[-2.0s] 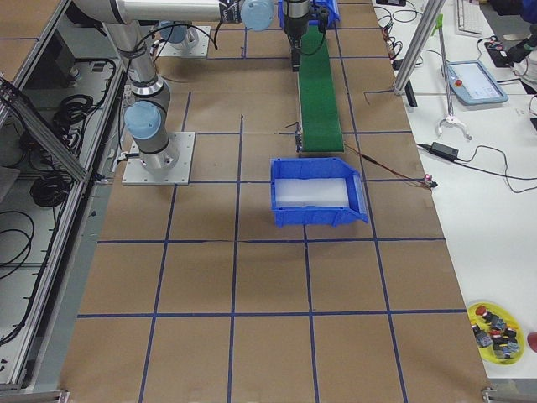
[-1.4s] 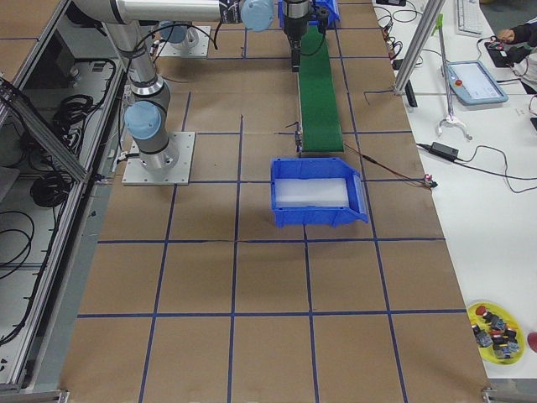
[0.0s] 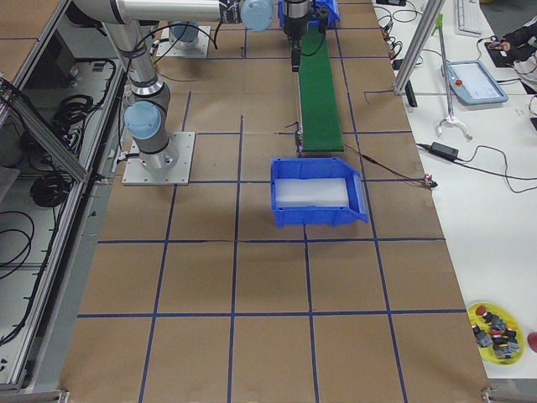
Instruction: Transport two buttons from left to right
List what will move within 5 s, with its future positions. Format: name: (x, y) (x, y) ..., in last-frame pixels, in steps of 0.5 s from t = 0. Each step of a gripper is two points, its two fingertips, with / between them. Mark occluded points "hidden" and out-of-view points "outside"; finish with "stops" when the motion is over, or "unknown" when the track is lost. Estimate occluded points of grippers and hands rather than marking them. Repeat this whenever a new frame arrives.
robot's left gripper: outside outside outside outside/(296, 5) (291, 4)/(292, 12) (290, 8)/(291, 15) (290, 6)/(291, 9) outside outside outside/(313, 1) (316, 24)/(316, 29)

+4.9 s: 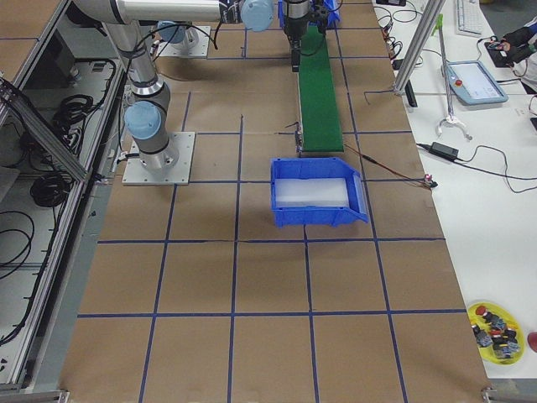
yellow-capped push button: hidden (315, 37) (314, 40) (314, 43) (315, 46) (316, 49) (316, 52) (316, 55) (317, 58) (317, 61) (318, 63)
robot's left gripper: (316, 20)/(315, 24) (314, 35)/(313, 40) (312, 37)/(312, 43) (313, 16)/(311, 27) outside/(311, 6) outside outside outside outside (316, 2)/(316, 10) (312, 7)/(312, 15)

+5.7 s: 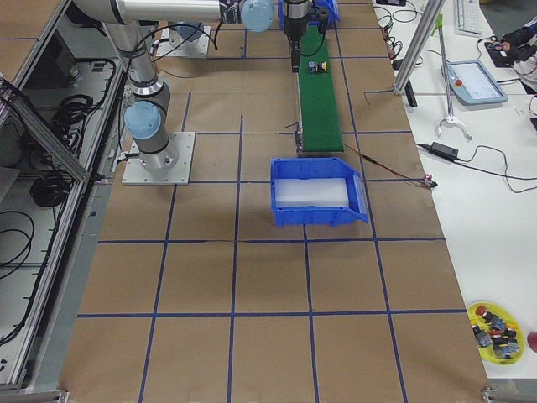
yellow-capped push button: (318, 67) (319, 70) (319, 73) (319, 76) (319, 79) (320, 83) (320, 86) (321, 89) (321, 93) (322, 97) (322, 100)
robot's left gripper: (312, 2)/(312, 6) outside outside outside (312, 1)/(312, 6) (311, 14)/(311, 18) (311, 29)/(311, 33) (311, 31)/(311, 35) (313, 22)/(313, 32) (311, 2)/(312, 12) outside
robot's right gripper: (295, 55)/(295, 72) (295, 55)/(295, 72) (304, 59)/(304, 76) (315, 63)/(316, 80) (320, 68)/(321, 86) (322, 76)/(323, 93) (323, 77)/(324, 95) (325, 81)/(325, 98) (329, 84)/(328, 102) (332, 90)/(331, 107) (330, 92)/(329, 109)

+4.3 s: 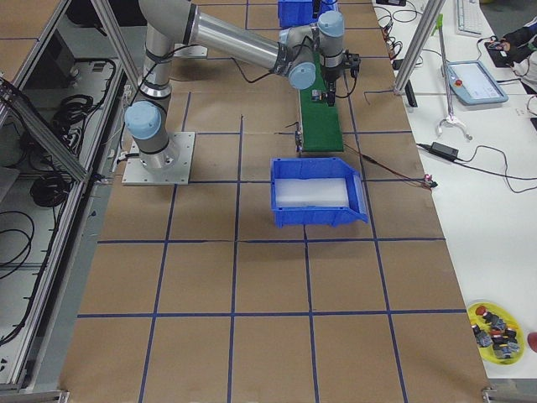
yellow-capped push button: (321, 96) (322, 99) (322, 103) (323, 107) (324, 108) (327, 107) (330, 121) (329, 142) (316, 161) (303, 180) (298, 188)
robot's left gripper: (313, 9)/(314, 20) outside/(305, 2) outside outside stops
robot's right gripper: (331, 88)/(331, 105) (331, 92)/(330, 109) (329, 93)/(328, 109) (326, 99)/(326, 115) (323, 107)/(324, 119) (326, 109)/(327, 116) (334, 112)/(335, 120) (332, 147)/(335, 156) (317, 174)/(319, 184) (305, 182)/(307, 191) (297, 186)/(298, 196)

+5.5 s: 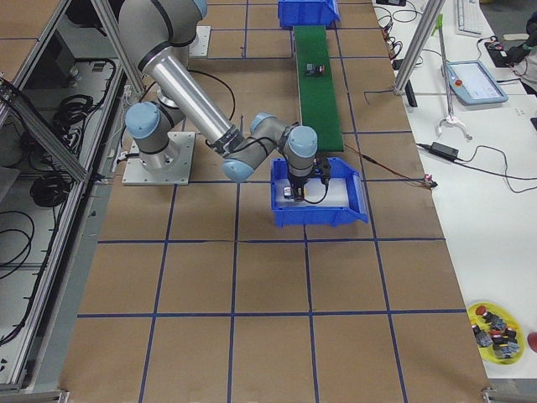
red-capped push button: (315, 70) (316, 73) (316, 76) (317, 80) (317, 84) (318, 87) (318, 91) (319, 95) (319, 98) (320, 102) (320, 107)
robot's right gripper: (296, 188)/(297, 199) (302, 177)/(304, 199) (312, 164)/(313, 187) (329, 132)/(328, 155) (330, 95)/(331, 115) (329, 73)/(331, 90) (325, 73)/(326, 90) (326, 80)/(326, 97) (325, 85)/(324, 102) (322, 90)/(321, 106) (324, 96)/(323, 112)

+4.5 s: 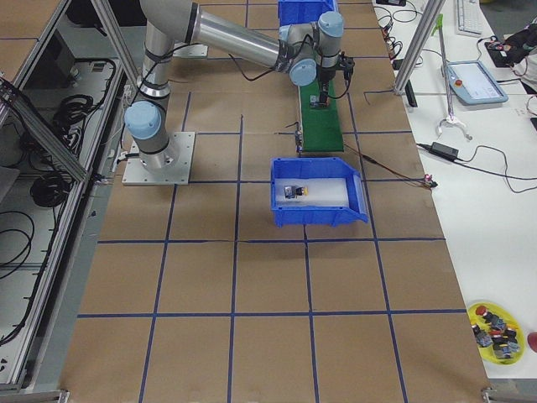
red-capped push button: (320, 102) (320, 107) (320, 112) (323, 116) (327, 127) (329, 153) (331, 179) (328, 189) (326, 193) stops
robot's right gripper: (322, 90)/(321, 106) (324, 95)/(323, 112) (321, 104)/(321, 118) (322, 115)/(322, 122) (334, 122)/(335, 130) (339, 158)/(342, 167) (332, 178)/(334, 188) (326, 188)/(328, 197) (327, 184)/(330, 199) (333, 173)/(338, 194) (333, 145)/(340, 166)

